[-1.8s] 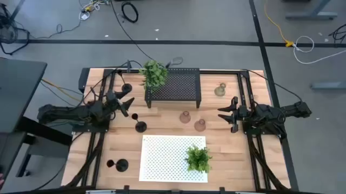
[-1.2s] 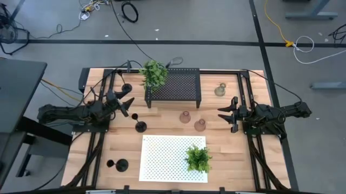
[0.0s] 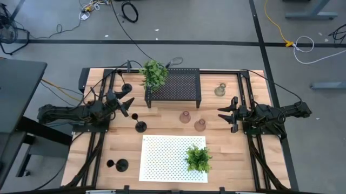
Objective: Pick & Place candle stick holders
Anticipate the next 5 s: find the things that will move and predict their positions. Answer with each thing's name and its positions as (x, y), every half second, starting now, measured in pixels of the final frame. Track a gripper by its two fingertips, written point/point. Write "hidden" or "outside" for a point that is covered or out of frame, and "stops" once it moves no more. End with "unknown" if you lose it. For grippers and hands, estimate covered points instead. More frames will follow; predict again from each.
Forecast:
robot's left gripper: (130, 91)/(135, 98) (130, 91)/(135, 97) (122, 85)/(129, 89) (117, 83)/(125, 86) (117, 83)/(125, 86) (113, 83)/(122, 85) (113, 81)/(122, 83) (114, 79)/(123, 81) (113, 76)/(122, 78) (112, 75)/(120, 76) (120, 75)/(120, 75)

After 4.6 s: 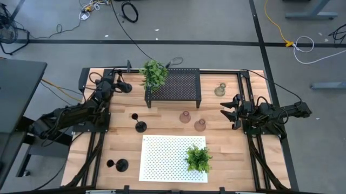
robot's left gripper: (112, 75)/(120, 76) (120, 76)/(120, 76) (119, 75)/(122, 76) (115, 75)/(124, 77) (117, 76)/(126, 79) (116, 80)/(125, 83) (119, 85)/(127, 88) (119, 77)/(127, 79) (119, 75)/(126, 76) (118, 74)/(125, 75) (121, 74)/(121, 74)

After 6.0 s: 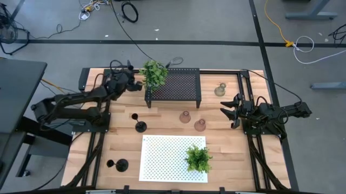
black metal candlestick holder: (135, 80) (140, 85) (145, 91) (156, 96) (164, 100) (172, 100) (179, 99) (181, 100) (181, 100) (182, 93) (186, 77)
robot's left gripper: (135, 72)/(135, 72) (128, 66)/(128, 66) (145, 82)/(145, 82) (164, 91)/(164, 91) (169, 94)/(169, 94) (185, 97)/(185, 97) (189, 96)/(189, 96) (189, 96)/(189, 96) (189, 95)/(189, 97) (179, 89)/(181, 97) (175, 91)/(177, 99)
robot's right gripper: (220, 108)/(220, 103) (220, 108)/(220, 103) (221, 108)/(221, 102) (221, 104)/(221, 98) (203, 100)/(204, 94) (184, 100)/(186, 94) (181, 103)/(181, 99) (178, 102)/(178, 99) (178, 100)/(178, 100) (180, 94)/(180, 94) (185, 75)/(185, 75)

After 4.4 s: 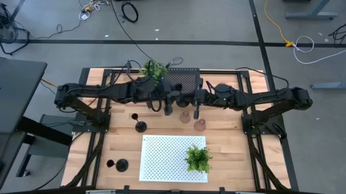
black metal candlestick holder: (181, 96) (185, 80) (192, 66) (194, 65) (195, 65) (193, 66) stops
robot's left gripper: (182, 89)/(183, 95) (175, 90)/(177, 99) stops
robot's right gripper: (179, 96)/(179, 96) (183, 79)/(183, 79) (191, 65)/(191, 65) (198, 64)/(198, 64) (192, 65)/(192, 65) (191, 66)/(191, 66) (190, 68)/(192, 65) (190, 69)/(193, 64) (197, 73)/(201, 66) (214, 83)/(219, 77) (220, 87)/(227, 83)

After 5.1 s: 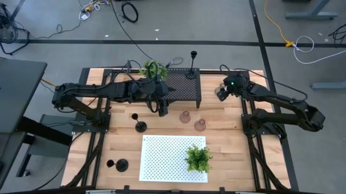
green glass candlestick holder: (220, 90) (220, 90) (220, 90) (220, 90) (220, 90) (220, 90) (220, 90) (215, 89) (208, 92) (200, 97) (192, 101)
robot's right gripper: (220, 89)/(227, 84) (219, 90)/(227, 86) (218, 90)/(226, 85) (217, 88)/(225, 84) (217, 86)/(221, 84) (217, 87)/(220, 85) (217, 86)/(221, 83) (213, 84)/(216, 81) (207, 91)/(209, 87) (200, 101)/(200, 97) (190, 103)/(191, 98)

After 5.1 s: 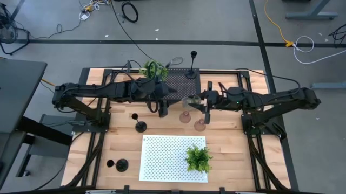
green glass candlestick holder: (191, 102) (183, 101) (182, 101) (182, 102) (177, 102) (177, 101) (177, 101) (176, 101) (175, 100) (170, 106) (162, 124)
robot's left gripper: (177, 92)/(178, 101) (178, 96)/(179, 105) (178, 96)/(179, 105) (178, 96)/(179, 108) (179, 95)/(180, 109) (180, 95)/(181, 108) (180, 96)/(181, 108) (180, 96)/(181, 107) (178, 95)/(179, 106) (173, 103)/(174, 114) (164, 120)/(166, 131)
robot's right gripper: (188, 103)/(188, 98) (179, 104)/(180, 99) (175, 103)/(176, 97) (176, 104)/(176, 99) (171, 106)/(171, 100) (170, 105)/(170, 99) (170, 105)/(170, 99) (170, 105)/(171, 96) (176, 103)/(177, 95) (186, 106)/(187, 99) (189, 104)/(191, 98)

